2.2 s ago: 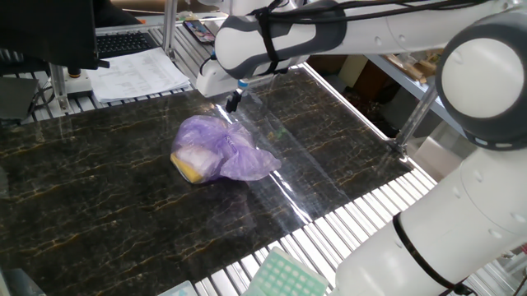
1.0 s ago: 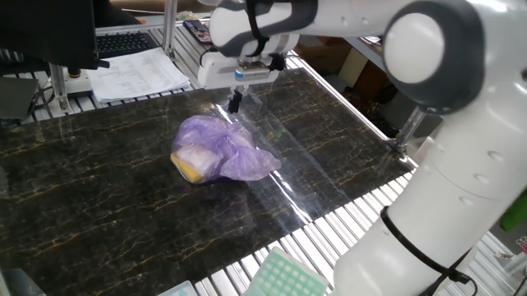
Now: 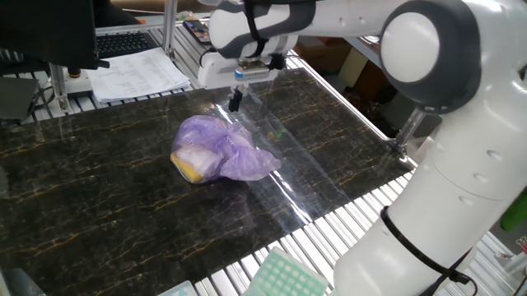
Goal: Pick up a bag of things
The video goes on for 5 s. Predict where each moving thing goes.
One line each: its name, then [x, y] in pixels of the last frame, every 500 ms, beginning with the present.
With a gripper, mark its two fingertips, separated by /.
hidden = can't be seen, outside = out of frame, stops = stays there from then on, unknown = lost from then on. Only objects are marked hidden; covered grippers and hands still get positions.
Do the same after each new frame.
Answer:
robot gripper: [231, 111]/[236, 110] [231, 111]/[236, 110] [231, 111]/[236, 110] [228, 113]/[233, 113] [226, 117]/[233, 116] [224, 122]/[233, 120] [222, 127]/[232, 124] [215, 131]/[238, 125] [211, 132]/[241, 124] [210, 135]/[240, 126] [208, 138]/[237, 130]

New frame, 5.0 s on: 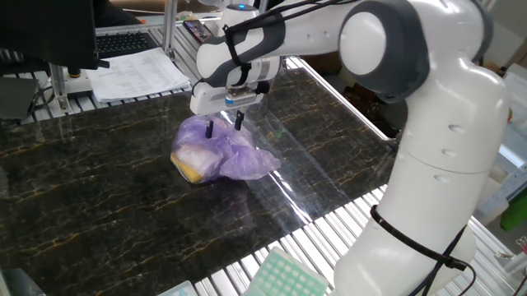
filled purple plastic bag: [221, 151] [221, 152] [221, 152] [221, 153] [221, 153] [221, 154] [221, 154] [221, 154] [221, 153] [223, 148] [227, 139]
robot gripper: [208, 138]/[237, 130] [208, 140]/[238, 132] [209, 142]/[237, 134] [210, 143]/[235, 135] [211, 143]/[234, 136] [212, 144]/[232, 137] [218, 142]/[225, 140] [219, 142]/[224, 141] [219, 136]/[224, 135] [221, 123]/[226, 121] [221, 112]/[226, 110]

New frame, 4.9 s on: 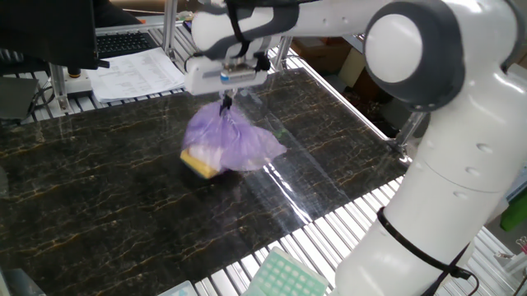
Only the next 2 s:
filled purple plastic bag: [227, 142] [228, 127] [229, 120] stops
robot gripper: [221, 115]/[226, 113] [221, 100]/[226, 99] [222, 91]/[227, 90] stops

